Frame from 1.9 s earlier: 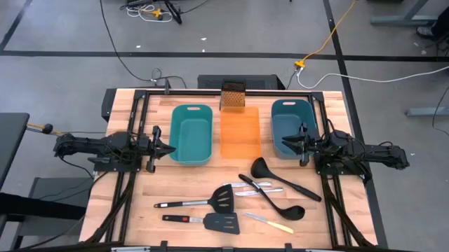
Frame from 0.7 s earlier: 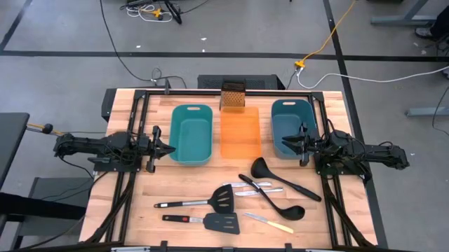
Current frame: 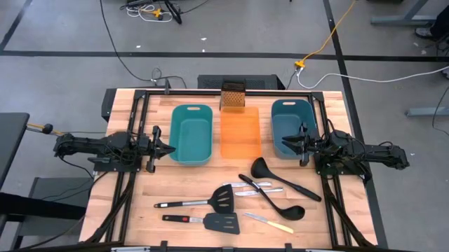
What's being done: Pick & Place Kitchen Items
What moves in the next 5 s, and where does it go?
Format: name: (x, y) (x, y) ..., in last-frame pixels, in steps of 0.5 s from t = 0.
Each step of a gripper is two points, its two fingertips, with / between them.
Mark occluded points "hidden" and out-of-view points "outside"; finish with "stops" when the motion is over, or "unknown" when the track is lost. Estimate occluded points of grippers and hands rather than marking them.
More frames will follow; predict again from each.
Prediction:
robot's left gripper: (175, 149)/(175, 150) (175, 149)/(175, 150) (175, 149)/(175, 150) (175, 149)/(175, 150) (175, 149)/(175, 150) (175, 149)/(175, 150) (175, 149)/(175, 150) (174, 145)/(174, 145) (173, 144)/(173, 144) (179, 135)/(179, 135) (171, 155)/(172, 156)

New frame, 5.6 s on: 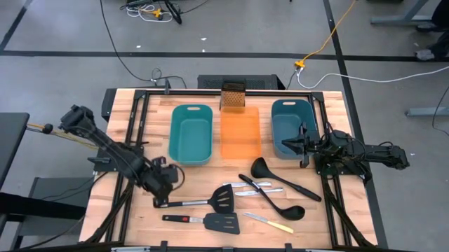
black slotted spatula with steel shaft: (199, 201) (199, 201) (199, 201) (199, 201) (199, 200) (199, 194) (195, 182) (186, 160) (178, 135) (182, 105) (194, 72)
robot's left gripper: (171, 182)/(171, 192) (175, 196)/(174, 208) (176, 199)/(175, 211) (177, 199)/(176, 210) (177, 199)/(176, 205) (177, 194)/(177, 198) (178, 185)/(177, 189) (172, 161)/(171, 165) (170, 146)/(170, 151) (158, 97)/(161, 102) (168, 69)/(169, 73)

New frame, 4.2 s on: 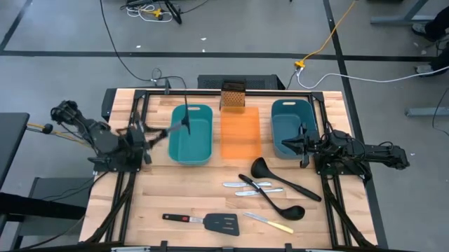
black slotted spatula with steel shaft: (175, 125) (187, 92) (191, 75) (185, 85) (184, 100) (183, 115) (185, 125) (185, 130) stops
robot's left gripper: (167, 128)/(168, 133) (159, 81)/(161, 85) (168, 68)/(169, 71) (157, 70)/(156, 73) (157, 85)/(154, 87) (160, 96)/(157, 98) (167, 107)/(164, 109) (172, 111)/(169, 113) (164, 111)/(161, 113) (165, 109)/(162, 112) (170, 105)/(165, 110)

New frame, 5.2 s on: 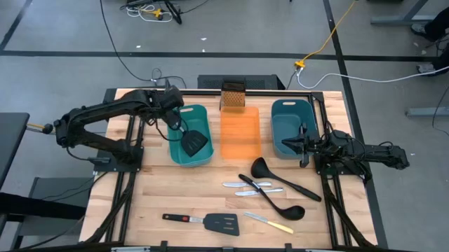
robot's left gripper: (171, 100)/(165, 106) (163, 104)/(161, 113) (163, 114)/(163, 114) (186, 131)/(186, 131) (174, 135)/(174, 135) (177, 143)/(177, 143) (179, 142)/(179, 142) stops
robot's right gripper: (282, 142)/(282, 141) (282, 142)/(282, 141) (282, 142)/(282, 141) (282, 142)/(282, 141) (282, 142)/(282, 141) (282, 142)/(282, 141) (287, 137)/(287, 136) (288, 126)/(289, 125) (275, 163)/(274, 160) (277, 208)/(276, 201) (275, 233)/(275, 226)

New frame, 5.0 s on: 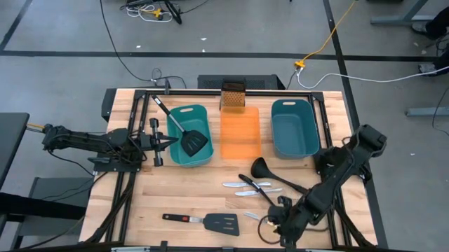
yellow-handled knife: (269, 223) (269, 223) (269, 223) (268, 222) (268, 222) (260, 211) (246, 192) (233, 173) (255, 138) (287, 115) (287, 113)
robot's right gripper: (275, 233)/(275, 226) (282, 242)/(282, 235) (284, 233)/(285, 226) (285, 232)/(286, 225) (285, 230)/(285, 226) (282, 227)/(283, 223) (257, 218)/(256, 213) (232, 185)/(231, 180) (264, 136)/(263, 130) (285, 127)/(285, 123) (286, 129)/(286, 125)

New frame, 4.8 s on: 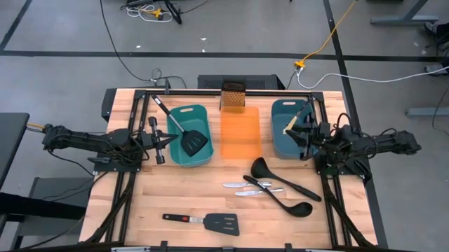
yellow-handled knife: (296, 117) (272, 107) (249, 104) (235, 114) (236, 121) (237, 124) (238, 126) (237, 126) (237, 130) stops
robot's right gripper: (286, 130)/(287, 126) (280, 120)/(282, 117) (257, 115)/(258, 112) (245, 133)/(247, 131) (246, 138)/(248, 136) (246, 139)/(249, 137) (247, 142)/(249, 140) (247, 141)/(250, 139) (244, 141)/(246, 139) (243, 143)/(247, 140) (239, 136)/(244, 131)

